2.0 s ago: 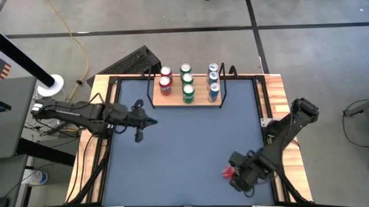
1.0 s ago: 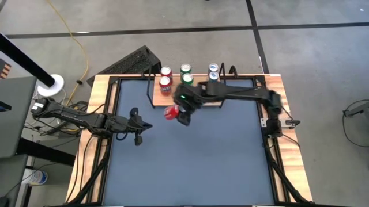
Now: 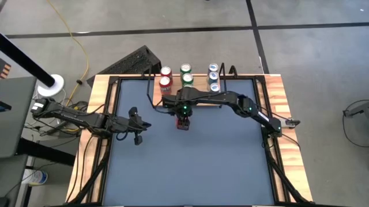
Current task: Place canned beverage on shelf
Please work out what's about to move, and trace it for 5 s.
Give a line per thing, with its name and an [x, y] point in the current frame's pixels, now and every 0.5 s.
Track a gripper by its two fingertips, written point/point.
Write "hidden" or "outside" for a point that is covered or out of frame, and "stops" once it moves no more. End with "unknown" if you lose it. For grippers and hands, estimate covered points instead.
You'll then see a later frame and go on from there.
red soda can: [181, 122] [178, 121] [178, 121] [178, 121] [177, 121] [177, 121] [175, 121] [172, 122] stops
robot's left gripper: [152, 125]/[152, 125] [152, 125]/[152, 125] [154, 129]/[155, 130] [160, 128]/[162, 136] [163, 130]/[165, 137] [164, 130]/[166, 138] [164, 128]/[166, 135] [164, 127]/[166, 134] [164, 127]/[166, 134] [166, 124]/[168, 133] [167, 119]/[171, 130]
robot's right gripper: [185, 125]/[187, 115] [187, 126]/[190, 114] [192, 126]/[193, 112] [191, 137]/[194, 124] [189, 122]/[190, 120] [184, 124]/[184, 124] [185, 129]/[185, 129] [179, 124]/[179, 124] [179, 129]/[179, 129] [180, 133]/[180, 133] [180, 133]/[180, 133]

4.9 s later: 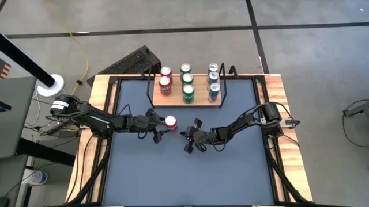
red soda can: [171, 124] [173, 124] [174, 125] [172, 118] [169, 101] [171, 98] [169, 98] [168, 97] [168, 97] [168, 97] [165, 100]
robot's left gripper: [167, 120]/[170, 130] [174, 119]/[178, 129] [177, 120]/[180, 129] [173, 110]/[177, 120] [168, 92]/[174, 100] [171, 96]/[176, 104] [168, 94]/[175, 100] [166, 92]/[174, 98] [166, 92]/[175, 99] [164, 92]/[174, 100] [162, 98]/[171, 107]

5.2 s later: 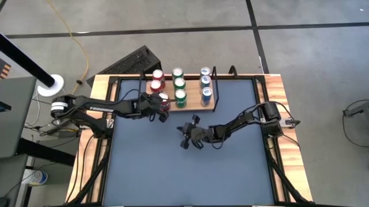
robot's left gripper: [158, 99]/[168, 108] [158, 100]/[167, 110] [161, 100]/[168, 112] [154, 97]/[161, 110] [145, 103]/[153, 116] [144, 107]/[151, 122] [144, 108]/[151, 123] [144, 107]/[151, 123] [144, 109]/[150, 124] stops
robot's right gripper: [177, 127]/[177, 127] [173, 122]/[173, 122] [173, 122]/[173, 122] [174, 117]/[174, 117] [176, 109]/[176, 109] [176, 104]/[176, 104] [172, 107]/[172, 107] [173, 107]/[173, 107] [175, 104]/[175, 104] [166, 104]/[166, 104] [164, 113]/[164, 113]

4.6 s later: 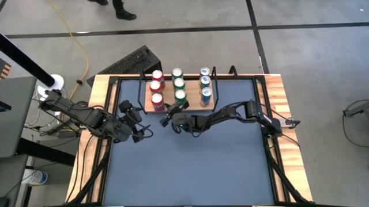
robot's right gripper: [166, 103]/[166, 103] [163, 114]/[163, 114] [160, 109]/[160, 109] [158, 109]/[158, 109] [157, 104]/[157, 104] [172, 116]/[172, 116] [191, 90]/[191, 90] [188, 86]/[188, 86] [189, 87]/[189, 87] [187, 90]/[187, 90] [185, 91]/[185, 91]

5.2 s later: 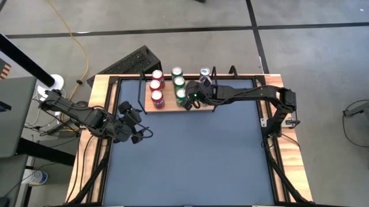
robot's left gripper: [143, 111]/[149, 127] [143, 111]/[149, 127] [143, 111]/[149, 127] [143, 112]/[149, 127] [143, 112]/[149, 128] [143, 112]/[150, 128] [143, 111]/[149, 127] [158, 104]/[163, 119] [166, 98]/[169, 113] [166, 96]/[168, 109] [165, 95]/[166, 108]
robot's right gripper: [187, 89]/[187, 89] [187, 89]/[187, 89] [187, 92]/[187, 92] [186, 92]/[186, 92] [188, 79]/[188, 79] [186, 79]/[186, 79] [185, 81]/[185, 81] [190, 105]/[190, 105] [192, 122]/[192, 122] stops

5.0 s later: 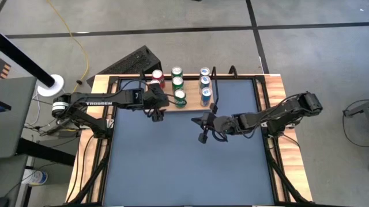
robot's left gripper: [165, 95]/[166, 108] [158, 93]/[161, 108] [150, 111]/[151, 125] [146, 116]/[146, 128] stops
robot's right gripper: [192, 119]/[192, 119] [192, 118]/[192, 118] [208, 112]/[208, 112] [219, 117]/[219, 117] [222, 124]/[222, 124] [225, 124]/[225, 124] stops

